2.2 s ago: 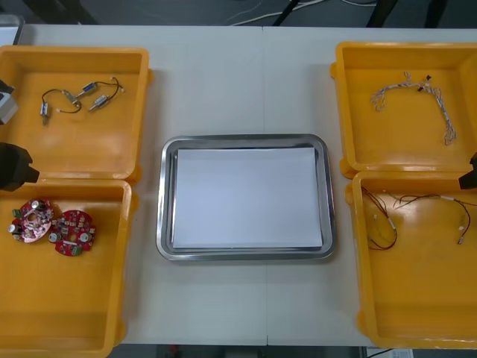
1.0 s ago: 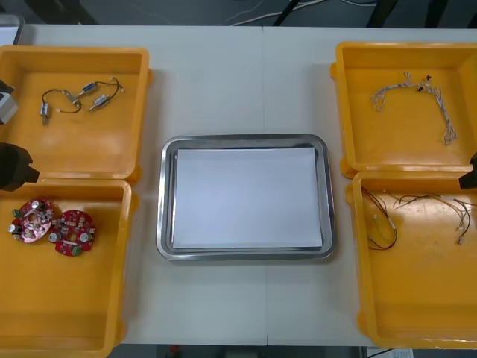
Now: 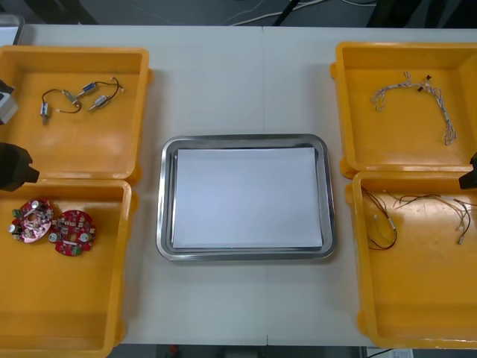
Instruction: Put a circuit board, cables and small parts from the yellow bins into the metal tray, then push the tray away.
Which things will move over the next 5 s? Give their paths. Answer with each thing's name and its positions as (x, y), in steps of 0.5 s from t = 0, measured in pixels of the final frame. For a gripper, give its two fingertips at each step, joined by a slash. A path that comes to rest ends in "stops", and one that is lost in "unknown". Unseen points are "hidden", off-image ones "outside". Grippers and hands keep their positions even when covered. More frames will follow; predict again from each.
left gripper: (37, 180)/(31, 160) (37, 180)/(31, 160) (37, 180)/(31, 160) (37, 180)/(31, 160) (37, 182)/(31, 163) (39, 188)/(31, 171) (11, 198)/(4, 182) outside outside outside (12, 220)/(2, 209)
right gripper: (461, 185)/(471, 162) (461, 185)/(471, 162) (461, 185)/(471, 162) (460, 187)/(471, 164) (453, 194)/(462, 170) (435, 201)/(442, 177) (404, 204)/(411, 181) (396, 216)/(402, 195) (390, 224)/(396, 204) (383, 231)/(390, 212) (379, 234)/(386, 218)

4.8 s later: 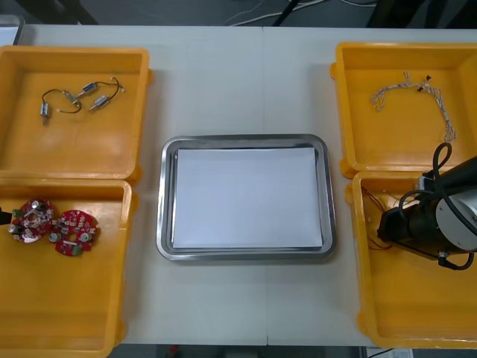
round red circuit board: (31, 221) (31, 221) (31, 221) (31, 221) (31, 220) (31, 227) (24, 245) (29, 260) (35, 261) stops
multicolored wire bundle: (382, 220) (383, 220) (386, 219) (393, 216) (421, 212) (435, 233) (437, 245) (434, 247) stops
left gripper: (10, 219)/(0, 207) (15, 223)/(6, 215) (20, 229)/(14, 223) (24, 232)/(20, 227) (20, 231)/(18, 226) (17, 237)/(16, 231) (11, 256)/(11, 250) (18, 273)/(16, 267) (27, 277)/(26, 271) (14, 279)/(6, 269) (10, 266)/(0, 257)
right gripper: (379, 236)/(386, 217) (379, 233)/(385, 221) (386, 229)/(388, 224) (397, 225)/(400, 220) (434, 220)/(435, 214) (451, 241)/(452, 235) (456, 253)/(455, 246) (449, 260)/(454, 244) (443, 250)/(450, 231) (444, 246)/(453, 228) (444, 245)/(453, 228)

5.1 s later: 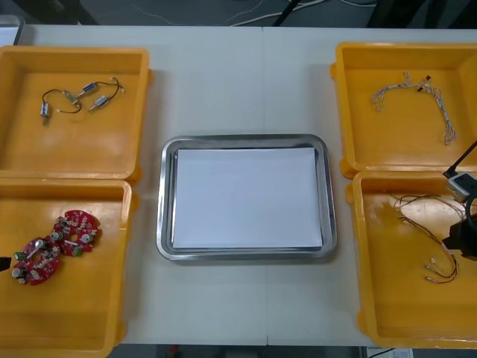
round red circuit board: (36, 261) (36, 261) (36, 261) (36, 261) (36, 261) (36, 261) (36, 261) (35, 262) (35, 264) (26, 266) (21, 245)
multicolored wire bundle: (433, 248) (433, 248) (433, 248) (433, 248) (434, 247) (437, 247) (439, 250) (446, 227) (441, 206) (440, 195) (425, 189)
left gripper: (10, 263)/(0, 254) (11, 254)/(1, 245) (12, 245)/(1, 236) (20, 242)/(10, 235) (28, 245)/(19, 239) (29, 248)/(23, 242) (28, 252)/(24, 246) (27, 253)/(25, 248) (27, 254)/(25, 249) (17, 255)/(15, 249) (11, 232)/(10, 226)
right gripper: (443, 245)/(453, 228) (442, 249)/(450, 233) (440, 253)/(447, 237) (437, 253)/(443, 239) (437, 249)/(441, 240) (442, 248)/(444, 242) (446, 249)/(447, 243) (455, 226)/(456, 220) (452, 207)/(451, 201) (454, 197)/(452, 191) (439, 189)/(438, 183)

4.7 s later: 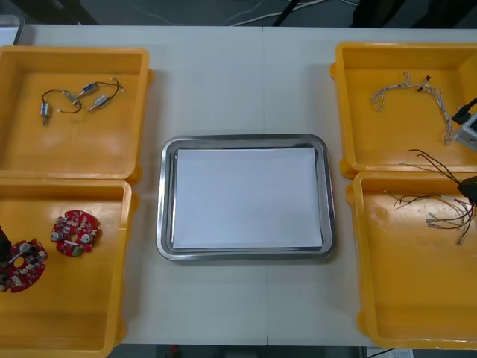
round red circuit board: (20, 266) (22, 230) (84, 214) (139, 205) (180, 210) (192, 219) (194, 219) stops
multicolored wire bundle: (446, 190) (411, 188) (387, 186) (378, 185) (377, 184) (377, 184) (380, 185) stops
left gripper: (10, 254)/(9, 248) (11, 217)/(10, 210) (76, 201)/(75, 194) (133, 194)/(133, 187) (177, 200)/(177, 194) (191, 210)/(190, 204) (193, 211)/(192, 204) (195, 211)/(195, 204) (197, 212)/(195, 201) (199, 213)/(195, 198) (193, 199)/(193, 181)
right gripper: (461, 192)/(459, 186) (425, 186)/(424, 181) (401, 182)/(400, 176) (391, 180)/(391, 174) (391, 180)/(391, 174) (391, 180)/(391, 174) (394, 181)/(394, 175) (397, 182)/(397, 176) stops

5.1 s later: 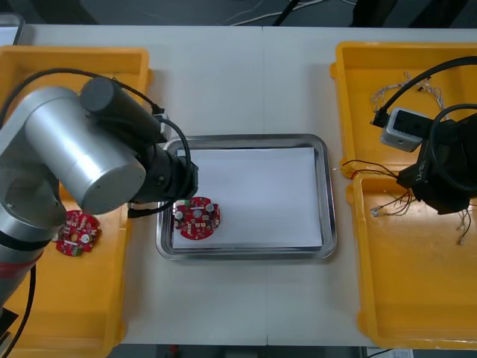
multicolored wire bundle: (382, 188) (379, 185) (349, 197) (320, 210) (291, 222) (282, 225) (275, 227) stops
left gripper: (192, 195)/(193, 175) (124, 151)/(117, 123) (101, 132)/(93, 106) (79, 113)/(69, 89) (56, 94)/(45, 72) (55, 92)/(45, 71) (45, 95)/(38, 76) (34, 88)/(27, 70) (46, 90)/(41, 72) (51, 109)/(51, 92) (50, 116)/(54, 101)
right gripper: (398, 183)/(398, 177) (395, 180)/(394, 174) (368, 192)/(368, 186) (341, 204)/(341, 198) (315, 216)/(315, 210) (299, 217)/(299, 211) (288, 217)/(288, 212) (284, 222)/(285, 208) (282, 223)/(285, 202) (300, 204)/(306, 181) (301, 166)/(306, 143)

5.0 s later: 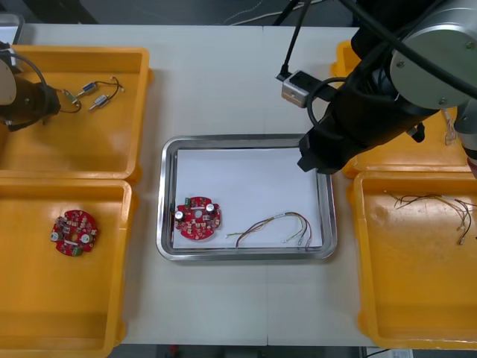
small metal solenoid with black lead: (47, 106) (48, 107) (50, 108) (49, 98) (64, 96) (89, 107) hidden (189, 164) (190, 166) (191, 167) (193, 167)
left gripper: (50, 116)/(54, 101) (51, 115)/(53, 103) (51, 115)/(53, 106) (49, 106)/(51, 98) (62, 104)/(65, 96) (108, 127)/(110, 119) (162, 157)/(165, 149) (186, 171)/(189, 163) (188, 173)/(190, 166) (189, 174)/(191, 166) (191, 175)/(193, 167)
right gripper: (301, 166)/(306, 143) (350, 157)/(356, 134) (398, 148)/(407, 125) (432, 142)/(442, 117) (448, 140)/(460, 115) (455, 139)/(465, 112) (461, 131)/(472, 105) (461, 114)/(472, 89) (455, 106)/(463, 84) (448, 111)/(455, 91) (441, 121)/(448, 102)

